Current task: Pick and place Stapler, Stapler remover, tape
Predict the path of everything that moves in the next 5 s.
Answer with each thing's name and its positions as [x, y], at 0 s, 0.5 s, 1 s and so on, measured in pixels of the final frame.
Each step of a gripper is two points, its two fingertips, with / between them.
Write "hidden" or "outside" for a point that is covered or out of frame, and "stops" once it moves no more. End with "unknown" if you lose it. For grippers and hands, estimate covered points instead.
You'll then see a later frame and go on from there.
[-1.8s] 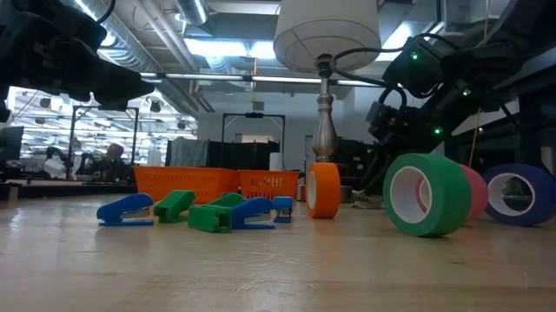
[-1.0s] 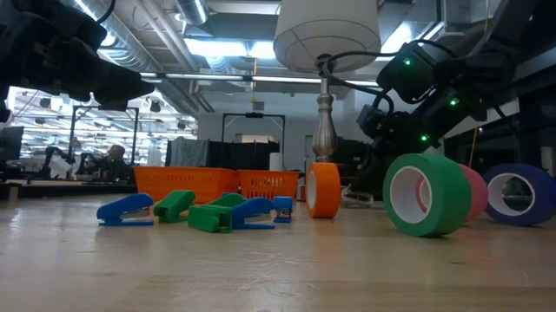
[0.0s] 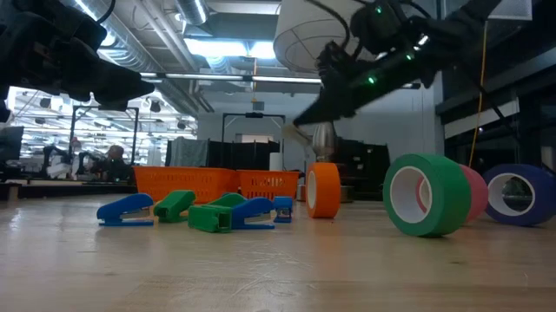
white stapler: [297, 136] [277, 96] [276, 127] [274, 158] hidden hidden hidden hidden hidden hidden hidden
right gripper: [295, 124]/[294, 121] [280, 88]/[279, 85] [278, 119]/[277, 116] [275, 150]/[275, 148] [274, 162]/[273, 159] [275, 153]/[274, 149] [279, 115]/[278, 112] [280, 89]/[279, 85] [280, 86]/[277, 79] [295, 99]/[293, 90] [333, 110]/[331, 104]

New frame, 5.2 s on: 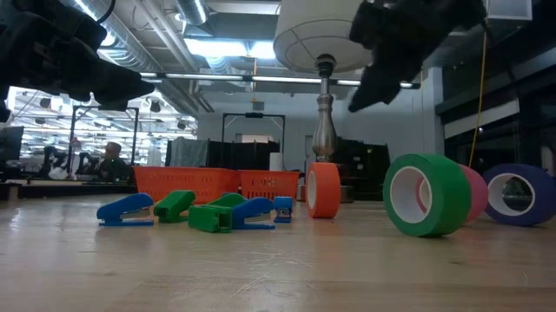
light gray stapler: hidden hidden hidden hidden hidden hidden hidden [369, 179] [343, 145] [303, 105] [275, 118]
right gripper: [352, 111]/[349, 107] [395, 133]/[391, 130] [411, 148]/[402, 144] [420, 161]/[407, 157] [428, 173]/[411, 170] [437, 185]/[416, 184] [430, 185]/[417, 184] [392, 175]/[385, 173] [345, 136]/[341, 133] [309, 100]/[306, 96] [281, 112]/[279, 108]

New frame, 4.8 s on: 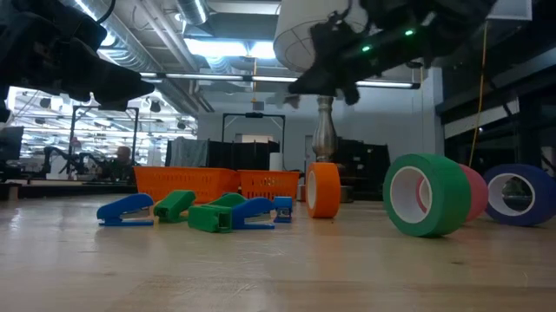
light gray stapler: [283, 97] [263, 150] hidden hidden hidden hidden hidden hidden hidden hidden hidden
right gripper: [290, 92]/[288, 88] [268, 142]/[267, 139] [277, 131]/[273, 127] [286, 121]/[279, 115] [305, 119]/[297, 111] [338, 129]/[333, 120] [403, 154]/[397, 149] [457, 179]/[446, 177] [485, 188]/[467, 187] [500, 191]/[477, 190] [505, 193]/[481, 192]

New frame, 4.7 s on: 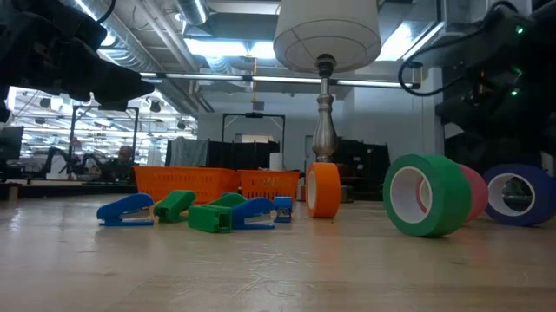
right gripper: [504, 192]/[480, 191] [505, 195]/[481, 193] [506, 198]/[483, 196] [505, 199]/[484, 197] [503, 199]/[486, 197] [498, 199]/[484, 197] [487, 197]/[475, 195] [471, 193]/[458, 191] [454, 188]/[438, 185] [439, 190]/[421, 186] [428, 199]/[413, 196]

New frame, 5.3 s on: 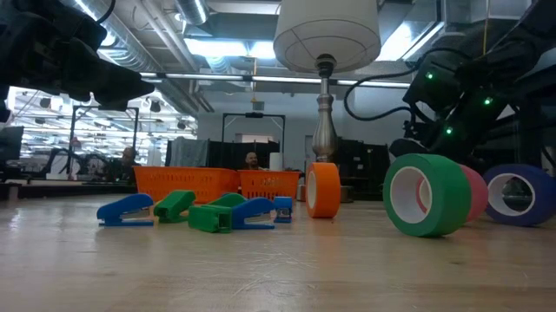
pale pink stapler: hidden hidden [372, 159] [337, 109] [310, 135] [284, 161] [268, 177] stops
right gripper: [423, 200]/[414, 198] [405, 191]/[399, 187] [358, 152]/[354, 149] [322, 104]/[319, 101] [298, 117]/[294, 113] [274, 129]/[270, 126] [264, 142]/[260, 139] [276, 156]/[271, 153] [287, 170]/[283, 166] [275, 156]/[272, 153] [245, 134]/[242, 131]

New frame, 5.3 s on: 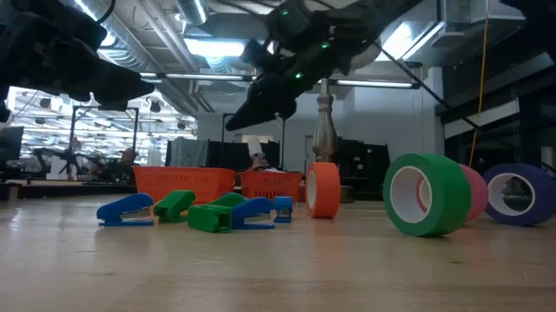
orange plastic basket: [185, 186] [184, 184] [183, 181] [200, 178] [228, 175] [270, 178] [284, 182] [299, 186] [311, 189] stops
right gripper: [228, 130]/[226, 127] [221, 153]/[218, 149] [213, 176]/[210, 172] [234, 171]/[231, 168] [267, 164]/[265, 161] [308, 171]/[306, 168] [320, 173]/[317, 170] [331, 176]/[329, 172] [341, 176]/[337, 172] [364, 157]/[356, 154] [397, 138]/[392, 134]

